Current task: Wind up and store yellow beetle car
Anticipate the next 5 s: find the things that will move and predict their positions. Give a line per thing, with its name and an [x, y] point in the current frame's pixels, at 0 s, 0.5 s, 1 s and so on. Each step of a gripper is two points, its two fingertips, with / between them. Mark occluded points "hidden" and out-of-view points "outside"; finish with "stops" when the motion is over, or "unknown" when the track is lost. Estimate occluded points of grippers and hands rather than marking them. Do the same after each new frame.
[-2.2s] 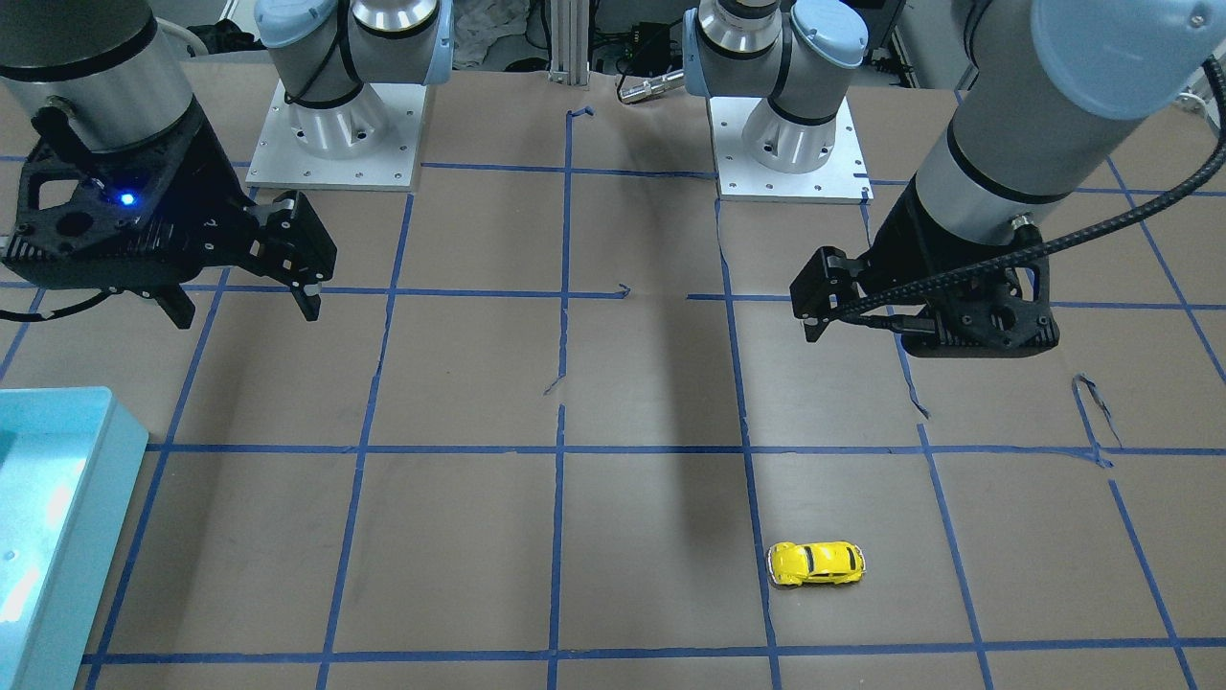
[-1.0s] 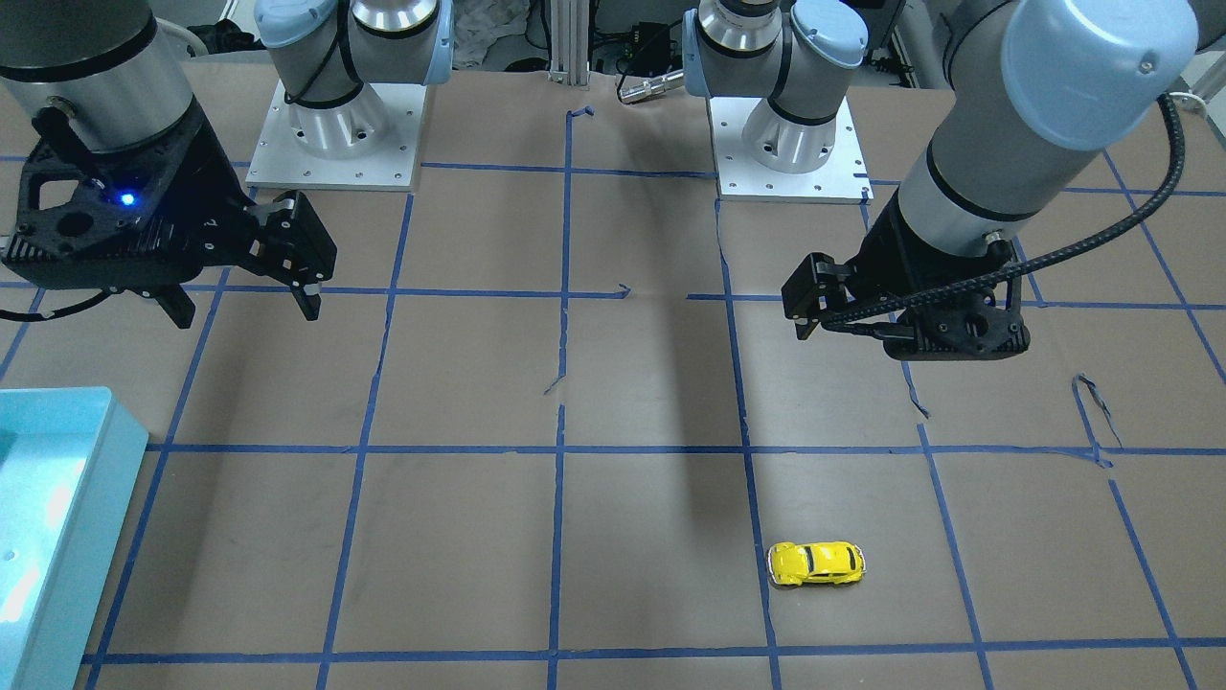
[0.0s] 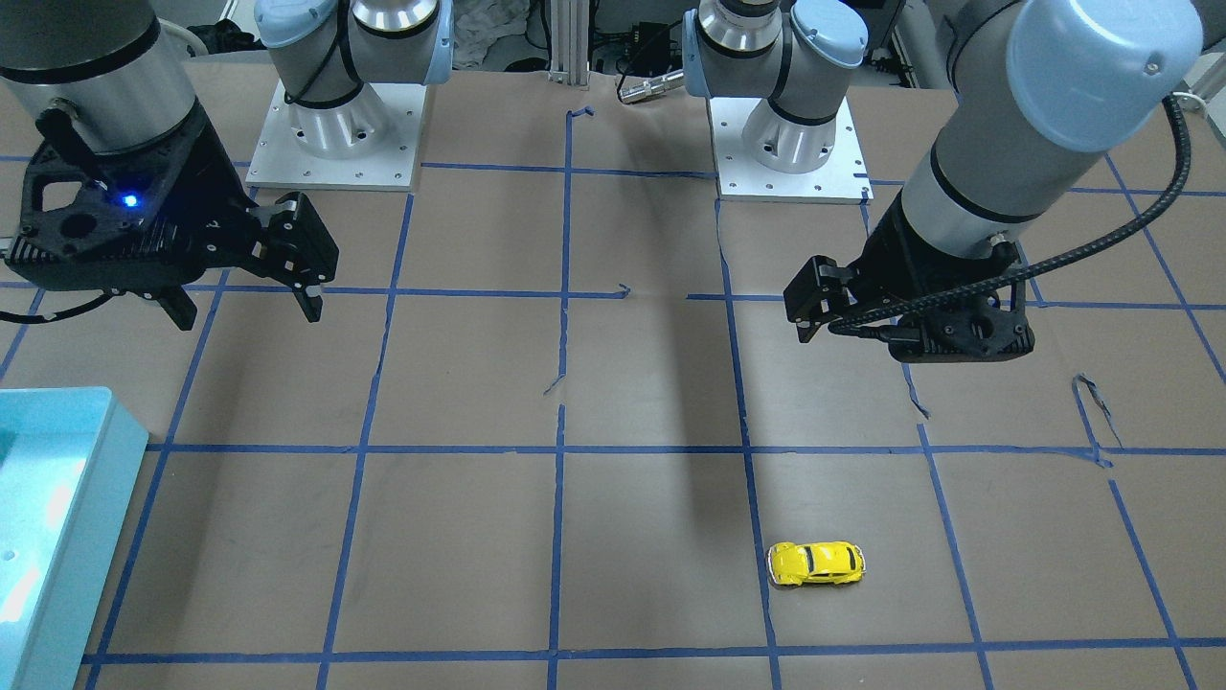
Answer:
yellow beetle toy car: [816, 564] [816, 564] [816, 564] [816, 564] [816, 564] [816, 564] [816, 564] [816, 563] [815, 560] [805, 563] [772, 562]
robot's left gripper: [884, 348]/[797, 345] [884, 355]/[798, 353] [882, 390]/[797, 393] [874, 436]/[810, 477] [836, 471]/[816, 543] [812, 490]/[817, 565] [790, 502]/[799, 574] [782, 502]/[791, 573] [782, 515]/[788, 565] [783, 530]/[789, 565] [725, 529]/[731, 564]

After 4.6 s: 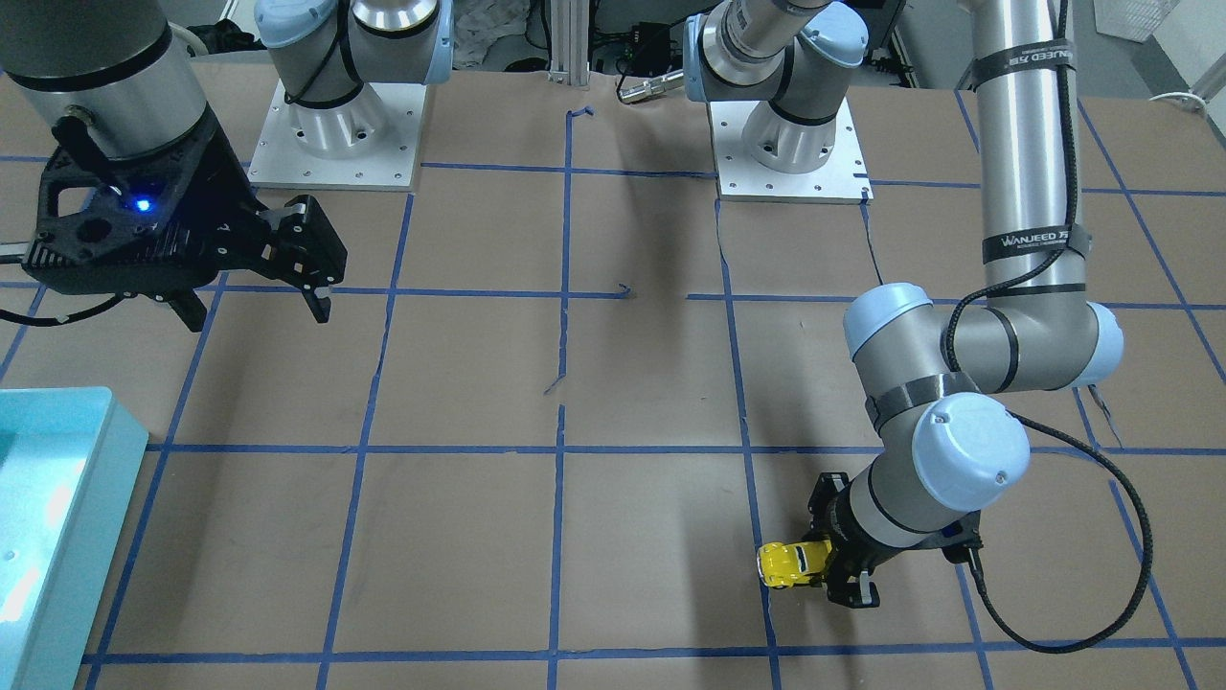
yellow beetle toy car: [803, 564] [767, 561] [752, 559] [780, 559] [808, 558] [866, 551] [930, 543] [956, 537] [958, 532] [961, 526] [731, 515]
robot's left gripper: [777, 530]/[782, 565] [720, 528]/[726, 563] [716, 525]/[720, 560] [736, 525]/[738, 560] [772, 527]/[773, 561] [833, 527]/[833, 560] [892, 519]/[893, 552] [943, 513]/[946, 545] [988, 506]/[993, 537] [1014, 493]/[1025, 553] [1050, 493]/[1051, 558]

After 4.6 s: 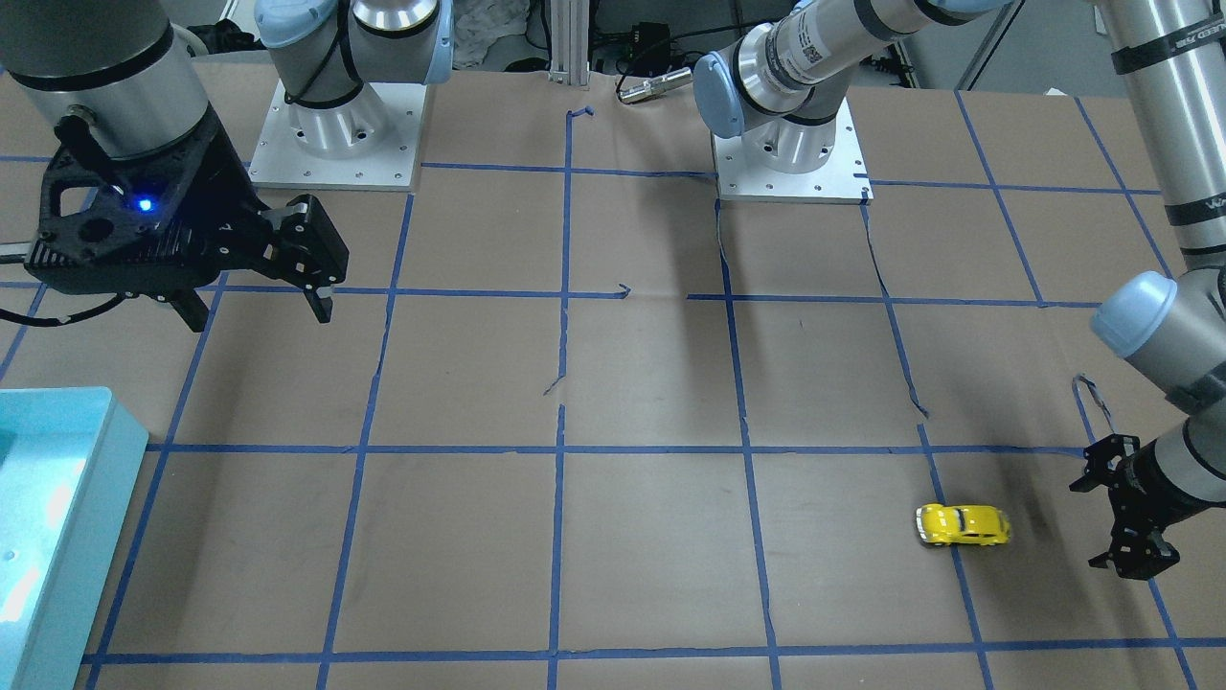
yellow beetle toy car: [962, 525] [690, 513] [418, 500] [207, 491] [207, 491] [207, 491] [207, 491] [207, 491] [207, 491] [207, 491] [150, 499]
robot's left gripper: [1019, 492]/[1030, 556] [1055, 493]/[1052, 557] [1047, 476]/[1011, 531] [1028, 435]/[960, 470] [944, 403]/[859, 419] [865, 359]/[776, 357] [853, 346]/[766, 341] [873, 346]/[785, 338] [884, 348]/[797, 339] stops
robot's right gripper: [318, 312]/[196, 314] [318, 312]/[196, 313] [318, 312]/[196, 313] [318, 312]/[196, 314] [294, 313]/[172, 337] [175, 326]/[78, 401] [99, 369]/[54, 457] [140, 395]/[123, 472] [147, 421]/[134, 495] [168, 416]/[152, 486] [161, 431]/[152, 467]

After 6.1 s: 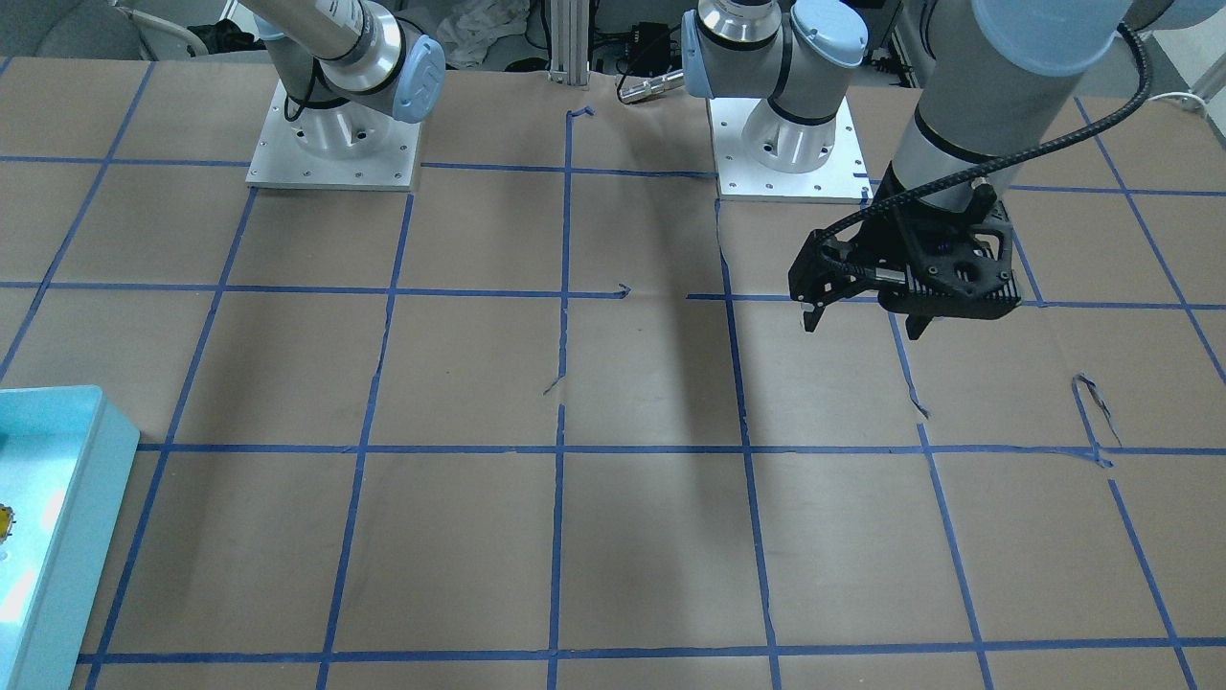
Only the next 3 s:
robot's right gripper: outside outside outside outside [120, 388]/[40, 476] [317, 367]/[217, 423] [335, 323]/[220, 339]

